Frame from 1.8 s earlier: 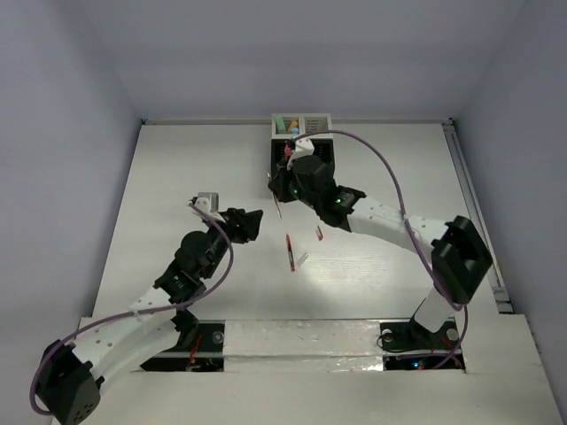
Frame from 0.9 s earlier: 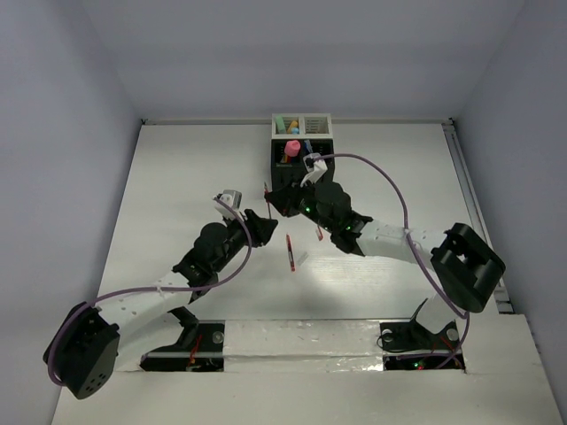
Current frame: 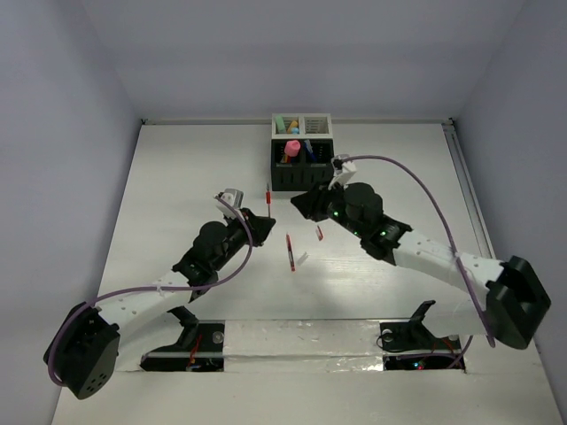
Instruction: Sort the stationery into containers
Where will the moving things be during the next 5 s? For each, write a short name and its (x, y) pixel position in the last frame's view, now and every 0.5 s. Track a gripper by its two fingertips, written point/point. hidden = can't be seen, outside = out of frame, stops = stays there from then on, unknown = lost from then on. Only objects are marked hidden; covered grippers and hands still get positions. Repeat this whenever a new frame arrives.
red pen cap: (319, 233) hidden hidden hidden (319, 230) (320, 226) hidden (323, 225) (323, 225) (324, 226) (328, 223)
robot's right gripper: (293, 196)/(299, 195) (313, 237)/(326, 235) (304, 238)/(316, 237) (306, 235)/(318, 235) (309, 233)/(324, 233) (312, 225)/(330, 226) (318, 221)/(329, 221) (324, 219)/(330, 218) (322, 217)/(329, 215) (324, 218)/(329, 217) (329, 222)/(330, 222)

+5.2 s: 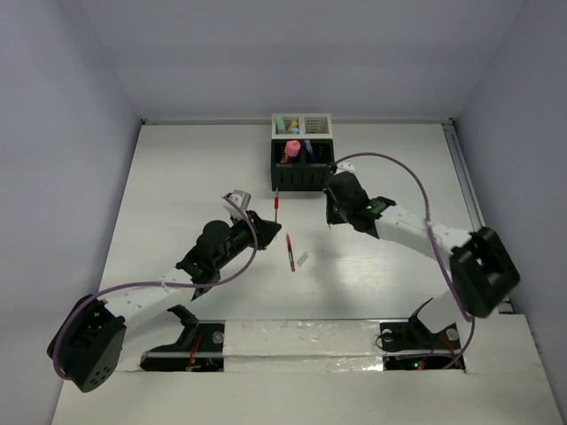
clear pen with red grip: (276, 212) (283, 216) (284, 215) (284, 213) (283, 211) (283, 211) (282, 210) (281, 211) (282, 214) (287, 222) (284, 200)
red pen cap: (330, 222) (302, 185) (281, 184) (281, 184) (282, 183) (282, 181) (282, 181) (282, 185) (283, 194) (289, 203) (282, 180)
robot's left gripper: (277, 224)/(278, 224) (285, 228)/(285, 229) (285, 227)/(286, 227) (285, 225)/(285, 225) (284, 223)/(285, 223) (284, 223)/(285, 224) (284, 223)/(284, 223) (283, 221)/(283, 222) (282, 225)/(283, 225) (285, 235)/(285, 235) (291, 225)/(291, 225)
robot's right gripper: (330, 211)/(331, 211) (307, 167)/(307, 167) (284, 174)/(284, 174) (284, 172)/(284, 172) (285, 172)/(285, 172) (287, 170)/(287, 170) (287, 171)/(287, 171) (285, 174)/(285, 174) (286, 184)/(286, 184) (293, 200)/(293, 200) (292, 216)/(292, 216)

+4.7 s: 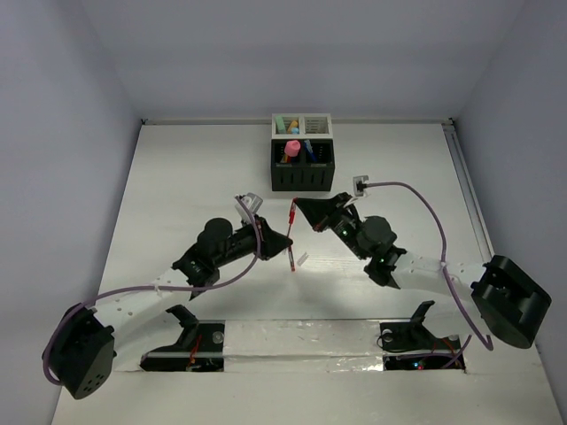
clear pen with red grip: (290, 226) (281, 183) (282, 190) (290, 214) (294, 219) (297, 221) (300, 218) (300, 210) (304, 193) (318, 161) (324, 147)
red pen cap: (292, 207) (276, 162) (277, 169) (288, 193) (294, 199) (296, 201) (299, 198) (302, 190) (307, 174) (321, 146) (324, 136)
robot's left gripper: (289, 237)/(289, 237) (290, 189)/(290, 189) (284, 201)/(285, 201) (294, 232)/(294, 232) (297, 234)/(298, 235) (298, 234)/(299, 234) (304, 230)/(304, 230) (302, 223)/(304, 224) (285, 207)/(296, 217) (277, 212)/(291, 220) (276, 214)/(291, 221)
robot's right gripper: (296, 202)/(296, 202) (288, 248)/(288, 248) (302, 229)/(302, 229) (299, 188)/(313, 175) (290, 196)/(297, 185) (291, 197)/(292, 196) (295, 197)/(296, 196) (298, 190)/(298, 190) (313, 162)/(314, 162) (334, 104)/(335, 104) (322, 124)/(323, 124)

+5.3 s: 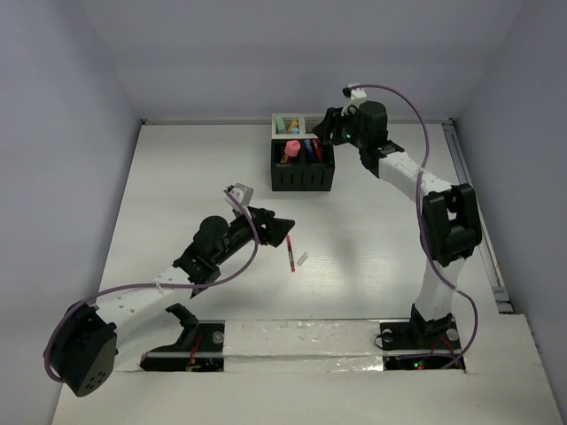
robot's left gripper: (274, 213)/(291, 220) (265, 208)/(282, 214) (245, 205)/(265, 207) (234, 206)/(257, 205) (235, 207)/(257, 207) (236, 208)/(257, 207) (238, 209)/(258, 209) (241, 211)/(262, 211) stops
robot's right gripper: (313, 128)/(325, 126) (317, 152)/(320, 151) (286, 241)/(298, 236) (280, 244)/(290, 240) (281, 242)/(290, 239) (286, 239)/(293, 236) (291, 243)/(301, 240) (294, 237)/(311, 233) (298, 246)/(317, 245) (299, 245)/(316, 244) (290, 243)/(303, 242)

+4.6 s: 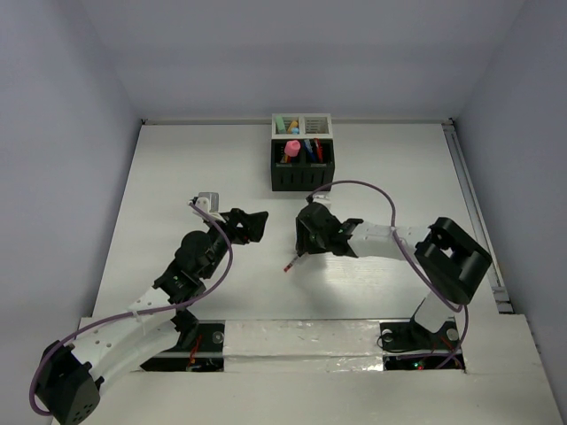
red and black pen: (298, 258) (289, 253) (280, 249) (280, 249) (286, 253) (282, 240) (278, 224) (276, 220) (275, 216) (270, 212) (264, 208)
robot's left gripper: (244, 210)/(264, 211) (244, 210)/(264, 211) (239, 208)/(260, 210) (232, 206)/(252, 207) (231, 208)/(256, 208) (242, 214)/(263, 215) (270, 227)/(280, 229) (280, 227)/(284, 227) (282, 228)/(282, 228) (274, 222)/(275, 223) (269, 218)/(270, 218)
robot's right gripper: (298, 245)/(313, 244) (286, 241)/(298, 240) (278, 238)/(287, 236) (276, 239)/(280, 238) (276, 240)/(279, 239) (280, 240)/(280, 240) (272, 196)/(272, 196) (273, 196)/(273, 196) (274, 196)/(278, 195) (300, 217)/(303, 216) (296, 267)/(315, 264)

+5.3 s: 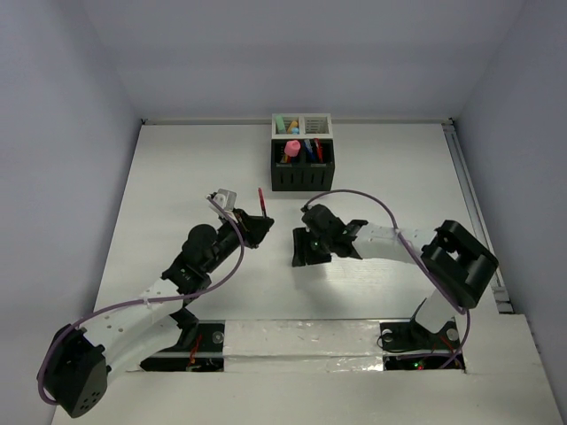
robot's right gripper: (293, 264)/(307, 262) (291, 257)/(307, 254) (297, 264)/(313, 258) (299, 263)/(317, 255) (294, 259)/(311, 253) (316, 253)/(330, 250) (328, 240)/(336, 239) (311, 256)/(311, 256) (315, 249)/(315, 249) (316, 237)/(322, 236) (306, 241)/(323, 239)

